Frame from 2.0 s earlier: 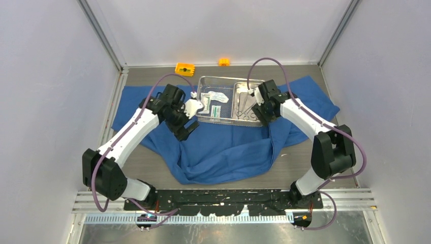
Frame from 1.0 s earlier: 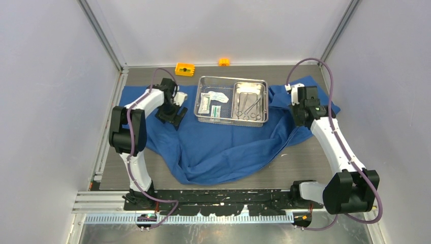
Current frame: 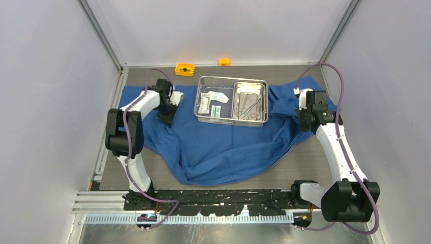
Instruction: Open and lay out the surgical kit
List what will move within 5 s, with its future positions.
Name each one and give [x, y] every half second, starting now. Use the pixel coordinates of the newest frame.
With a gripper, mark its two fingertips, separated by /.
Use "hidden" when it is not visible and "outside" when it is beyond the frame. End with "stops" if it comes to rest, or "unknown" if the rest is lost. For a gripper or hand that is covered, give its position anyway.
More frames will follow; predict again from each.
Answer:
blue surgical drape: [226, 128] [225, 132] [224, 135] [225, 138] [226, 139] [227, 139] [229, 139] [235, 141] stops
robot's left gripper: [170, 126]/[170, 126] [144, 128]/[145, 128] [124, 158]/[124, 159] [112, 158]/[121, 166] [121, 135]/[136, 144] [128, 126]/[143, 134] [139, 113]/[154, 122] [153, 101]/[169, 104] [157, 99]/[171, 99] [148, 103]/[161, 102] [140, 106]/[151, 103]
robot's right gripper: [305, 127]/[305, 127] [312, 131]/[312, 131] [322, 146]/[324, 146] [307, 146]/[320, 143] [303, 141]/[309, 138] [331, 146]/[331, 146] [335, 162]/[353, 160] [294, 111]/[307, 109] [288, 95]/[299, 95] [305, 97]/[315, 97] [308, 97]/[319, 98]

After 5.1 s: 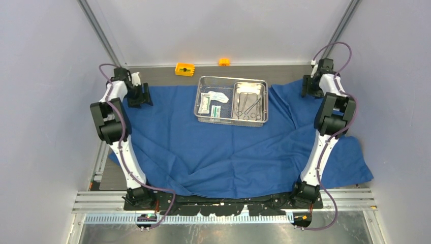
metal tray of surgical instruments: [232, 101] [232, 101] [232, 101] [232, 101] [232, 101] [232, 101] [232, 101] [231, 101] [229, 101] [223, 100] [223, 99]
robot's left gripper: [142, 107]/[153, 104] [166, 92]/[177, 92] [178, 96]/[189, 97] [175, 99]/[183, 100] [170, 99]/[183, 103] [177, 103]/[180, 104] [178, 103]/[178, 103] [177, 103]/[177, 103] [175, 103]/[175, 103] [168, 103]/[168, 103] [168, 102]/[168, 102]
robot's right gripper: [302, 97]/[314, 98] [277, 86]/[288, 86] [278, 91]/[285, 91] [278, 86]/[289, 87] [277, 88]/[288, 88] [277, 90]/[287, 90] [277, 89]/[288, 89] [273, 97]/[283, 96] [279, 94]/[284, 94] [280, 91]/[280, 91] [280, 91]/[280, 91]

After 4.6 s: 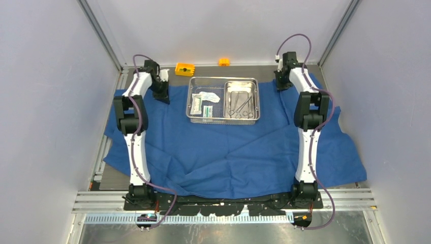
metal tray of surgical instruments: [223, 100] [223, 99] [223, 97] [223, 95] [223, 93] [224, 92] [224, 91] [224, 90] [224, 89] stops
robot's left gripper: [168, 103]/[168, 103] [168, 102]/[168, 102] [169, 98]/[170, 98] [170, 95]/[170, 95] [170, 95]/[170, 95] [170, 93]/[170, 94] [170, 92]/[171, 92] [170, 91]/[170, 91] [170, 91]/[170, 91] [170, 88]/[170, 88] [170, 87]/[170, 87]
robot's right gripper: [280, 91]/[280, 91] [280, 90]/[280, 90] [281, 88]/[281, 88] [281, 87]/[281, 87] [281, 86]/[281, 86] [282, 85]/[282, 85] [282, 83]/[282, 83] [281, 81]/[281, 81] stops

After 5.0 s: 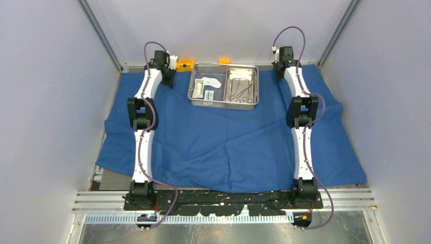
robot's left gripper: [170, 87]/[170, 87] [152, 87]/[157, 88] [134, 91]/[146, 94] [132, 91]/[148, 95] [131, 93]/[148, 97] [129, 91]/[147, 96] [136, 108]/[151, 119] [139, 144]/[149, 156] [135, 160]/[140, 168] [121, 170]/[125, 177] [126, 155]/[134, 164]
robot's right gripper: [280, 79]/[281, 78] [305, 79]/[317, 79] [303, 80]/[315, 79] [314, 88]/[325, 88] [321, 89]/[332, 88] [312, 88]/[327, 89] [308, 99]/[324, 98] [299, 138]/[313, 133] [301, 145]/[314, 139] [302, 142]/[315, 137] [301, 139]/[313, 134]

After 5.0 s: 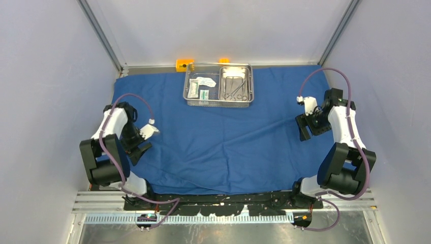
robot's left gripper: [128, 156]/[135, 165] [133, 177]/[134, 179] [118, 178]/[120, 182] [143, 155]/[149, 166] [144, 168]/[145, 170] [131, 177]/[132, 179] [129, 158]/[131, 165] [137, 117]/[147, 123] [149, 100]/[165, 103] [164, 98]/[171, 99] [168, 99]/[168, 99]
robot's right gripper: [301, 139]/[313, 134] [301, 139]/[313, 135] [301, 136]/[313, 131] [298, 136]/[309, 131] [300, 137]/[311, 132] [302, 138]/[313, 132] [306, 140]/[317, 135] [315, 133]/[328, 131] [294, 93]/[309, 94] [284, 88]/[297, 91] [279, 89]/[290, 92]

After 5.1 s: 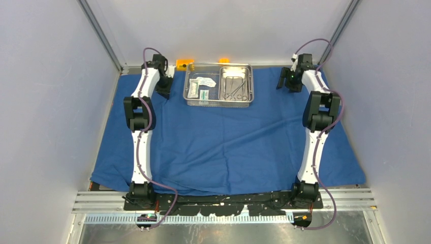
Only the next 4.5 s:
robot's left gripper: [168, 99]/[168, 99] [168, 99]/[168, 99] [167, 99]/[168, 99] [167, 97]/[168, 98] [167, 95]/[167, 95] [166, 93]/[167, 93] [166, 93]/[166, 93] [145, 91]/[154, 96] [127, 106]/[144, 113] [127, 137]/[141, 147]
robot's right gripper: [276, 89]/[288, 91] [279, 90]/[285, 91] [282, 90]/[282, 90] [282, 90]/[282, 90] [282, 89]/[282, 89] [283, 87]/[283, 87] [288, 88]/[288, 88] [297, 91]/[301, 91] [308, 113]/[323, 112] [309, 151]/[323, 149]

